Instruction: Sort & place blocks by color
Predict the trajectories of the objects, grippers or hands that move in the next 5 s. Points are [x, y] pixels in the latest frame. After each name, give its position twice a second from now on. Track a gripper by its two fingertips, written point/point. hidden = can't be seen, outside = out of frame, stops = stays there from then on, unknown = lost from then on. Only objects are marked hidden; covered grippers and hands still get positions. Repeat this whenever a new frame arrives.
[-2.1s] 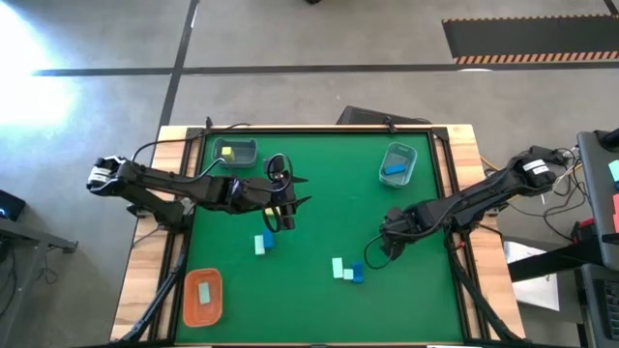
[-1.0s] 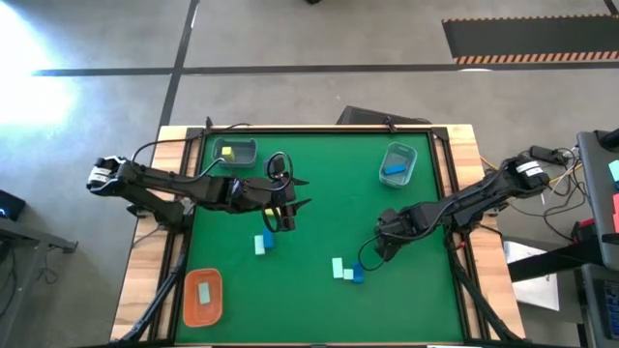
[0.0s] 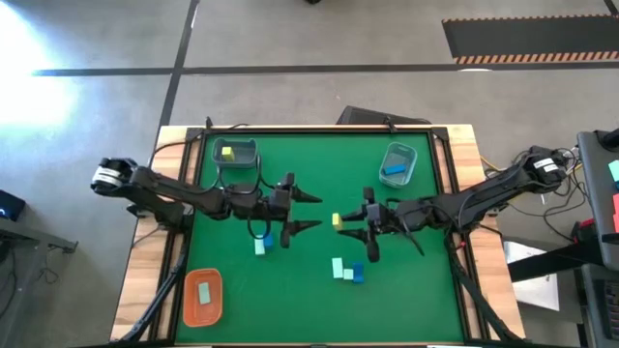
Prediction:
yellow block: [337, 221] [336, 217] [335, 213] [335, 211] [329, 204] [306, 179] hidden hidden hidden hidden hidden
robot's left gripper: [323, 202]/[323, 221] [334, 204]/[334, 223] [338, 209]/[337, 228] [343, 208]/[343, 221] [341, 203]/[342, 212] [293, 167]/[297, 174] [257, 155]/[258, 162] [244, 150]/[245, 156] [243, 150]/[242, 157] [246, 148]/[245, 155] [243, 145]/[243, 152]
robot's right gripper: [338, 229]/[338, 221] [337, 224]/[337, 217] [336, 219]/[336, 211] [336, 219]/[336, 211] [337, 222]/[337, 207] [354, 219]/[355, 204] stops

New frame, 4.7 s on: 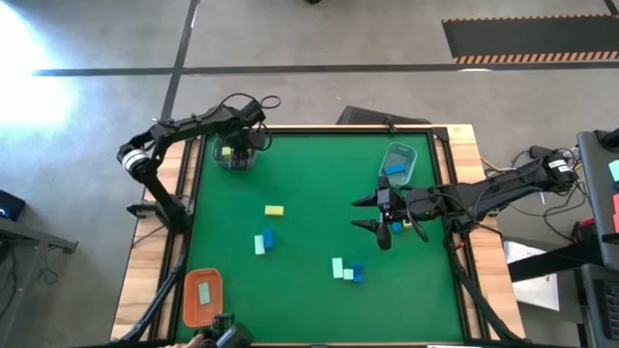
robot's left gripper: [244, 148]/[243, 155] [243, 145]/[243, 152] [243, 145]/[243, 152] [244, 146]/[243, 153] [244, 146]/[243, 154] [243, 143]/[241, 153] [251, 134]/[251, 149] [286, 152]/[291, 168] [310, 172]/[315, 190] stops
robot's right gripper: [352, 221]/[353, 206] [352, 221]/[353, 206] [352, 221]/[353, 206] [352, 221]/[353, 207] [352, 221]/[353, 207] [352, 221]/[353, 207] [353, 221]/[354, 208] [356, 225]/[361, 215] [383, 224]/[393, 218] [394, 221]/[405, 216] [390, 224]/[400, 219]

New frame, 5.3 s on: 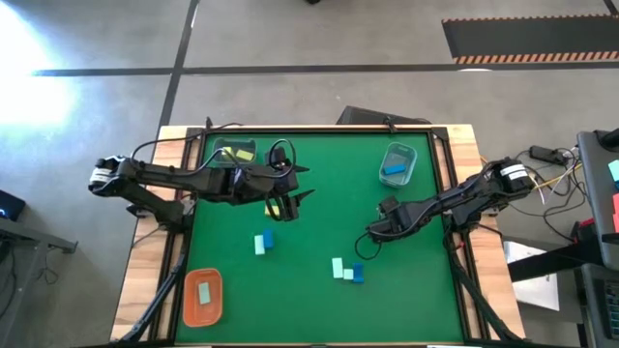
yellow block: [274, 210] [274, 210] [274, 210] [274, 210] [274, 210] [274, 210] [274, 210] [274, 210] [274, 210] [274, 210] [269, 196]
robot's left gripper: [309, 170]/[314, 188] [309, 170]/[314, 188] [309, 170]/[314, 188] [309, 170]/[314, 188] [309, 170]/[314, 188] [309, 170]/[314, 188] [305, 178]/[310, 194] [278, 198]/[284, 212] [275, 204]/[277, 219] [275, 202]/[278, 216] [275, 208]/[277, 217]
robot's right gripper: [389, 224]/[397, 220] [384, 222]/[389, 219] [371, 210]/[375, 206] [380, 178]/[384, 173] [396, 157]/[400, 151] [398, 158]/[402, 153] [391, 160]/[399, 152] [368, 172]/[374, 165] [365, 181]/[371, 173] stops

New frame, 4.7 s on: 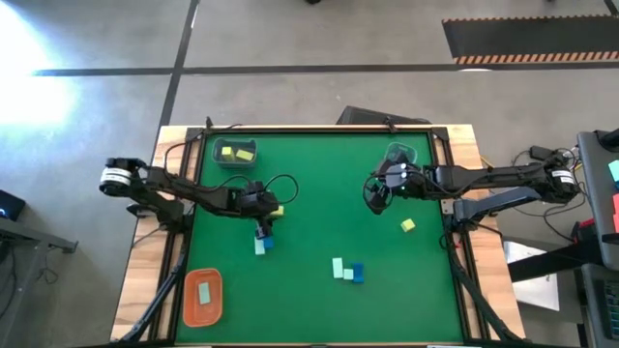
yellow block: [274, 210] [266, 187] [258, 164] hidden hidden hidden [237, 156] stops
robot's left gripper: [272, 204]/[275, 218] [275, 208]/[276, 214] [270, 181]/[272, 187] [241, 150]/[247, 152] [236, 148]/[248, 152] [246, 149]/[257, 155] [272, 165]/[281, 175] [277, 168]/[285, 179] stops
robot's right gripper: [364, 184]/[370, 176] [364, 185]/[370, 177] [364, 185]/[370, 177] [364, 185]/[370, 177] [364, 185]/[370, 177] [364, 191]/[370, 184] [365, 229]/[368, 220] [371, 258]/[370, 248] [361, 266]/[359, 255] [358, 270]/[357, 259] [358, 267]/[357, 260]

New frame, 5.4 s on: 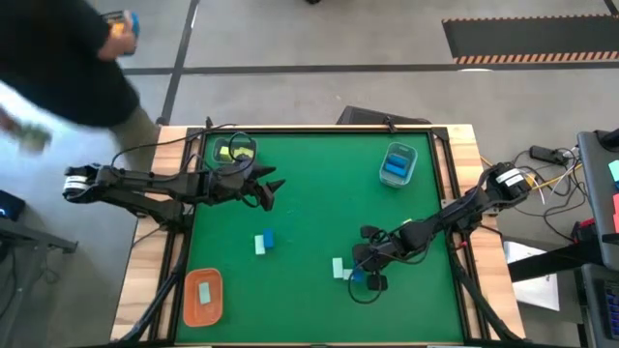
blue block: [358, 273] [360, 264] [363, 225] [374, 186] [386, 163] [387, 163] hidden hidden hidden hidden hidden
robot's left gripper: [277, 170]/[285, 180] [277, 170]/[285, 180] [277, 168]/[285, 179] [277, 168]/[285, 179] [277, 169]/[285, 179] [277, 169]/[285, 180] [277, 169]/[285, 179] [277, 168]/[285, 179] [277, 168]/[286, 179] [279, 171]/[287, 181] [286, 187]/[293, 198]
robot's right gripper: [357, 265]/[357, 265] [359, 260]/[359, 260] [365, 222]/[365, 222] [380, 168]/[381, 168] [401, 155]/[402, 155] [405, 158]/[405, 157] [406, 159]/[406, 158] [405, 159]/[406, 159] [403, 159]/[409, 158] [398, 160]/[407, 157] [387, 162]/[394, 158]

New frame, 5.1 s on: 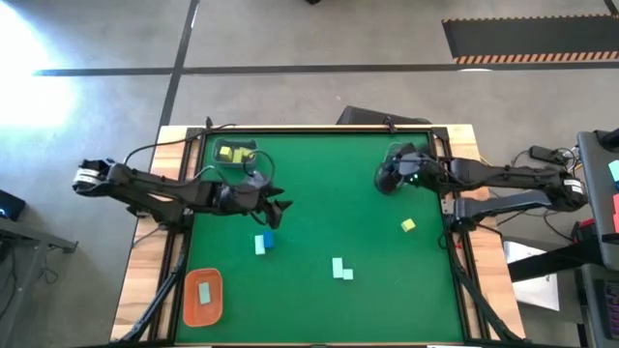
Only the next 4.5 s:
robot's left gripper: [284, 192]/[292, 202] [264, 223]/[275, 231] [255, 240]/[261, 243] [263, 239]/[263, 239] [264, 245]/[265, 245] [260, 247]/[262, 247] [257, 240]/[268, 246] [256, 240]/[267, 246] [257, 241]/[265, 246] [259, 242]/[261, 243]

